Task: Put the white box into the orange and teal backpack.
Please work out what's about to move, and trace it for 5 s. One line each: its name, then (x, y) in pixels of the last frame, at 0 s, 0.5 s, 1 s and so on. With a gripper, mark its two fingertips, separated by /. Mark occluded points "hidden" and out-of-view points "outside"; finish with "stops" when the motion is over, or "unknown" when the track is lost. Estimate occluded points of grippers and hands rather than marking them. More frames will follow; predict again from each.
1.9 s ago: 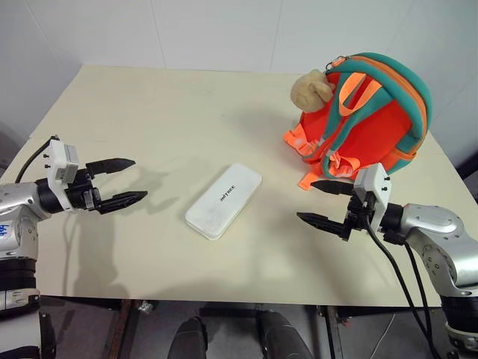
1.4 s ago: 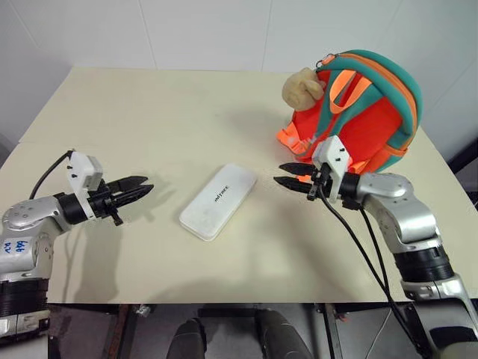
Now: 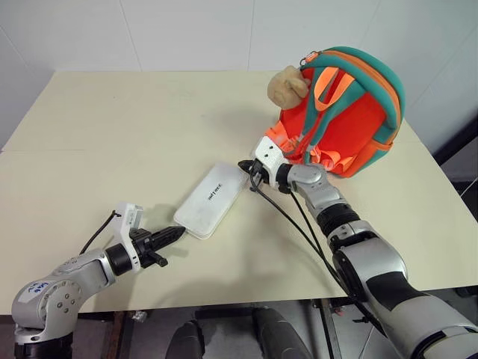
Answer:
white box: (211, 200) (211, 197) (210, 194) (212, 193) (210, 193) (199, 194) (196, 198) (192, 202) (191, 203) (194, 202) (200, 210)
left gripper: (185, 229)/(181, 227) (178, 220)/(175, 218) (171, 209)/(168, 208) (176, 228)/(172, 227) (180, 218)/(176, 216) (178, 221)/(174, 218) (164, 220)/(161, 218) (151, 219)/(148, 218) (150, 223)/(147, 222) (153, 221)/(150, 219) (156, 221)/(153, 218)
right gripper: (238, 165)/(240, 162) (238, 164)/(241, 162) (242, 163)/(244, 161) (252, 151)/(255, 150) (249, 166)/(251, 164) (238, 173)/(240, 171) (239, 175)/(241, 173) (240, 178)/(242, 176) (237, 179)/(239, 177) (235, 181)/(238, 178) (244, 201)/(246, 198)

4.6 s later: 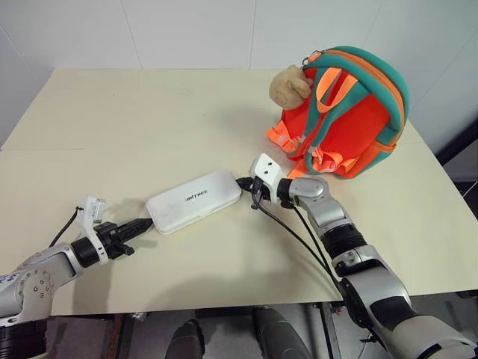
white box: (194, 202) (201, 212) (216, 218) (229, 224) (240, 226) (238, 229) (233, 234) stops
orange and teal backpack: (345, 113) (348, 114) (361, 118) (367, 120) stops
beige plush keychain: (289, 87) (292, 88) (306, 91) (311, 91) stops
left gripper: (153, 221)/(150, 218) (156, 221)/(154, 218) (169, 223)/(167, 219) (181, 224)/(179, 220) (191, 232)/(189, 228) (189, 230)/(186, 226) (184, 228)/(181, 225) (179, 221)/(174, 216) (171, 210)/(157, 198) (178, 216)/(166, 208) (184, 220)/(176, 220)
right gripper: (235, 181)/(238, 179) (246, 206)/(249, 203) (263, 217)/(264, 214) (276, 228)/(278, 225) (286, 224)/(288, 221) (285, 231)/(287, 228) (284, 239)/(286, 236) (291, 229)/(293, 222) (300, 246)/(301, 218) (293, 245)/(297, 212) (286, 237)/(292, 206)

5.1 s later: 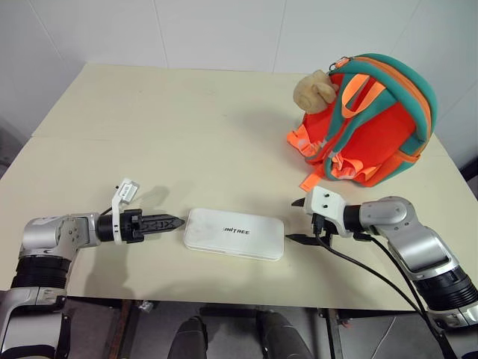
white box: (235, 234) (238, 233) (236, 233) (231, 211) (225, 185) (214, 160) (215, 166) (211, 170) (197, 166) (174, 153) (164, 147)
orange and teal backpack: (369, 121) (369, 121) (369, 121) (368, 121) (368, 121) (366, 120) (360, 117) (358, 117) (354, 119) (340, 129) (317, 150)
beige plush keychain: (314, 92) (314, 92) (314, 92) (314, 92) (313, 92) (311, 92) (305, 90) (302, 91) (294, 96) (272, 112) (247, 148)
left gripper: (185, 221)/(178, 223) (199, 223)/(190, 225) (207, 227)/(197, 228) (203, 208)/(196, 211) (197, 187)/(192, 191) (186, 168)/(182, 173) (188, 175)/(184, 181) (186, 180)/(182, 185) (174, 176)/(171, 181) (152, 163)/(149, 169) (141, 156)/(138, 162)
right gripper: (285, 236)/(291, 204) (287, 236)/(290, 204) (286, 234)/(288, 202) (285, 217)/(294, 187) (285, 196)/(301, 168) (305, 168)/(330, 149) (319, 143)/(346, 132) (306, 132)/(334, 126) (297, 134)/(319, 128) (279, 149)/(295, 142) (277, 189)/(287, 178)

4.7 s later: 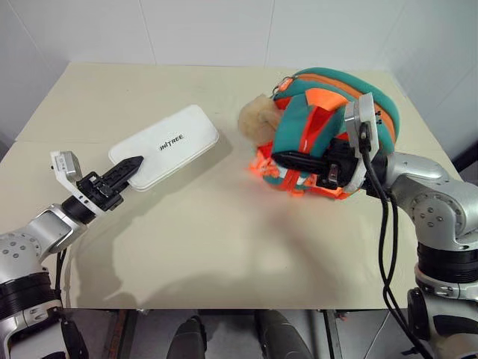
white box: (164, 147) (163, 147) (159, 148) (152, 149) (134, 138) (134, 138) (183, 168) hidden hidden hidden hidden
orange and teal backpack: (332, 135) (306, 160) (294, 172) (291, 183) (290, 187) (288, 183) (288, 182) (287, 183) (287, 184) (286, 184) (285, 182)
beige plush keychain: (260, 120) (239, 166) (233, 189) (229, 201) (227, 204) (226, 200) (208, 200) (205, 199) (212, 207) (219, 205) (226, 192)
left gripper: (143, 157)/(140, 163) (140, 155)/(137, 161) (134, 155)/(131, 161) (124, 157)/(121, 162) (100, 153)/(98, 156) (96, 156)/(96, 153) (153, 177)/(150, 161) (222, 181)/(219, 164) (241, 189)/(243, 166) (234, 199)/(238, 161) (229, 212)/(228, 169)
right gripper: (272, 156)/(285, 150) (280, 210)/(288, 196) (287, 234)/(293, 217) (288, 246)/(294, 228) (286, 247)/(291, 229) (281, 240)/(286, 223) (276, 236)/(281, 219) (272, 234)/(277, 218) (267, 232)/(273, 216) (264, 231)/(270, 215) (263, 229)/(269, 213)

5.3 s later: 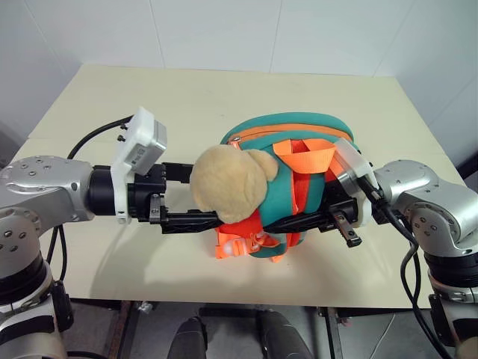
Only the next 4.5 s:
orange and teal backpack: (284, 180) (281, 179) (278, 180) (277, 180) (276, 179) (272, 177) (269, 180) (272, 182) (275, 187) (274, 187)
beige plush keychain: (230, 182) (195, 182) (190, 181) (189, 164) (167, 145) (150, 152) (152, 181) (172, 210) (182, 210) (185, 226)
left gripper: (228, 220)/(223, 176) (215, 217)/(200, 182) (205, 212)/(193, 186) (199, 195)/(190, 176) (176, 176)/(171, 162) (154, 180)/(151, 166) (150, 204)/(150, 192) (166, 229)/(168, 217) (172, 223)/(173, 202) (156, 212)/(152, 183)
right gripper: (263, 228)/(269, 212) (263, 227)/(269, 212) (262, 227)/(268, 211) (261, 226)/(267, 211) (262, 223)/(268, 209) (262, 208)/(270, 198) (262, 214)/(271, 202) (265, 219)/(273, 205) (277, 238)/(287, 210) (295, 255)/(308, 205)

